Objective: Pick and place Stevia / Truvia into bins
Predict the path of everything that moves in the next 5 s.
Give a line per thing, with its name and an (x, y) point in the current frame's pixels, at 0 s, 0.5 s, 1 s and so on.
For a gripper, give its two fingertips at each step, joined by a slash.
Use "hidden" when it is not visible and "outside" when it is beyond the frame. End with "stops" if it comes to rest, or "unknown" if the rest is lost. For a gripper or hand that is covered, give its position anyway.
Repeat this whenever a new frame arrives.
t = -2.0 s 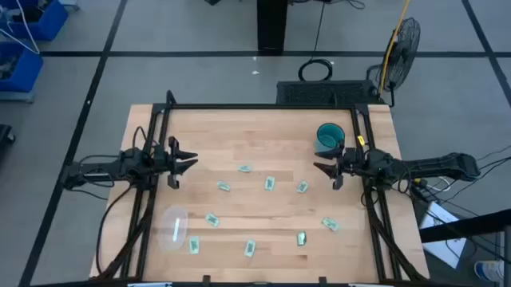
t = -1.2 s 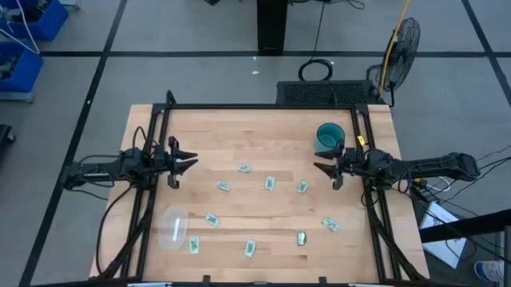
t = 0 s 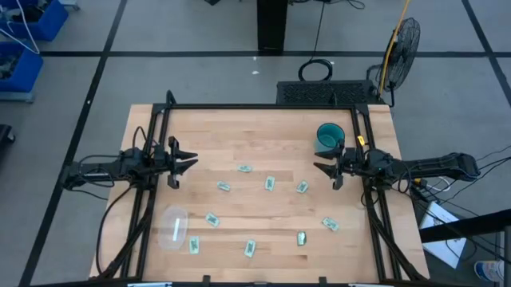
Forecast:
robot's left gripper: (198, 155)/(198, 160) (198, 155)/(198, 161) (198, 155)/(198, 161) (198, 155)/(198, 161) (198, 155)/(198, 161) (197, 152)/(198, 157) (197, 151)/(197, 156) (195, 146)/(196, 150) (209, 167)/(210, 171) (224, 182)/(223, 187) (227, 183)/(227, 188)

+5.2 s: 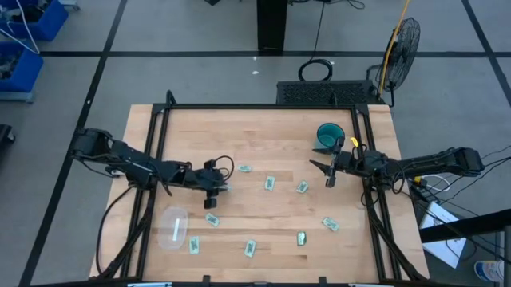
green sweetener packet: (225, 187) (224, 187) (226, 187) (228, 184) hidden hidden hidden hidden hidden (181, 226) (181, 226)
robot's left gripper: (227, 185)/(227, 190) (226, 182)/(226, 192) (227, 183)/(227, 189) (231, 184)/(231, 185) (212, 199)/(212, 200) (185, 223)/(185, 223) (174, 223)/(174, 224) (175, 216)/(177, 218) (188, 226)/(190, 228) (197, 224)/(197, 224) (225, 186)/(225, 187)
robot's right gripper: (310, 160)/(312, 151) (310, 160)/(312, 151) (310, 160)/(312, 151) (310, 161)/(312, 152) (310, 161)/(312, 152) (310, 161)/(312, 152) (310, 161)/(312, 152) (310, 161)/(312, 152) (310, 160)/(313, 150) (311, 158)/(314, 149) (298, 166)/(299, 156)

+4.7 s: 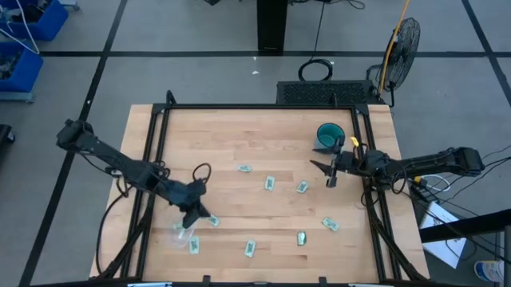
green sweetener packet: (303, 187) (303, 187) (303, 187) (301, 186) (299, 186) (295, 186) (289, 184) (279, 179) (274, 176) (273, 173) (273, 171)
robot's left gripper: (212, 215)/(212, 215) (226, 169)/(226, 170) (230, 158)/(232, 165) (234, 150)/(236, 158) (236, 151)/(238, 158) (238, 151)/(239, 159) (247, 164)/(248, 172) (268, 172)/(268, 180) (270, 172)/(272, 179) (271, 170)/(273, 177) (272, 170)/(272, 171)
robot's right gripper: (310, 161)/(312, 151) (298, 174)/(298, 164) (305, 190)/(304, 181) (301, 190)/(300, 181) (299, 192)/(298, 183) (295, 187)/(295, 183) (288, 182)/(288, 182) (278, 178)/(278, 177) (276, 172)/(276, 172) stops

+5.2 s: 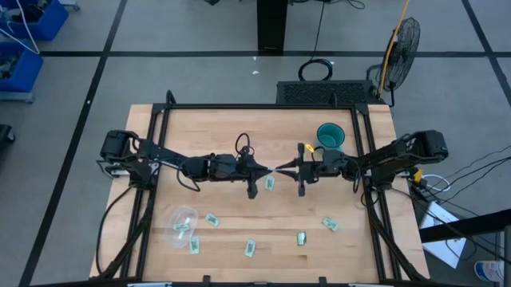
green sweetener packet: (272, 170) (264, 166) (192, 210) hidden hidden hidden (186, 220) stops
robot's left gripper: (272, 170)/(272, 170) (260, 168)/(260, 168) (186, 211)/(186, 211) (174, 223)/(174, 224) (175, 220)/(177, 225) (184, 210)/(186, 214) (198, 176)/(201, 180) (201, 173)/(203, 177) (203, 173)/(205, 177) (209, 172)/(211, 176) (211, 166)/(213, 170)
robot's right gripper: (276, 170)/(276, 168) (276, 168)/(277, 159) (276, 168)/(277, 159) (276, 166)/(277, 157) (273, 166)/(274, 156) (269, 177)/(267, 167) (251, 178)/(248, 169) (246, 170)/(245, 162) (246, 170)/(246, 166) (246, 166)/(246, 166) (244, 172)/(244, 172)

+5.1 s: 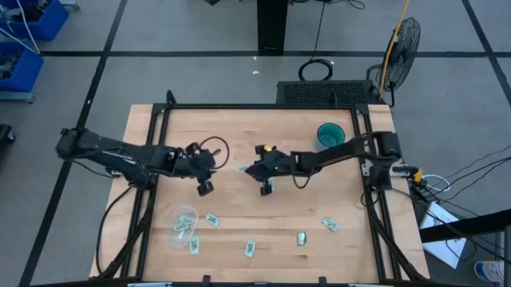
robot's left gripper: (216, 167)/(217, 172) (237, 176)/(237, 181) (239, 175)/(239, 181) (241, 176)/(241, 180) (241, 178)/(241, 179) (211, 203)/(211, 203) (175, 230)/(175, 230) (174, 229)/(175, 230) (173, 228)/(174, 230) (170, 229)/(172, 236) (205, 226)/(206, 230)
robot's right gripper: (244, 171)/(244, 171) (245, 179)/(245, 179) stops

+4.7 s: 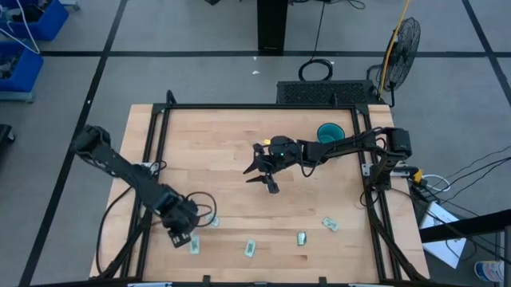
green sweetener packet: (270, 183) (270, 183) (270, 183) (270, 183) (270, 184) (271, 184) (269, 181) (264, 188) stops
robot's left gripper: (176, 229)/(178, 235) (211, 235)/(212, 237) (219, 225)/(220, 228) (228, 203)/(229, 210) (234, 197)/(235, 203) (235, 192)/(235, 199) (235, 190)/(236, 196) (246, 183)/(247, 189) (257, 190)/(256, 198) (259, 188)/(258, 195) (260, 193)/(260, 193)
robot's right gripper: (245, 181)/(243, 173) (246, 181)/(244, 174) (270, 191)/(268, 184) (269, 197)/(267, 190) (266, 193)/(264, 186) (268, 192)/(267, 187) (267, 186)/(267, 186) (262, 189)/(262, 189) stops

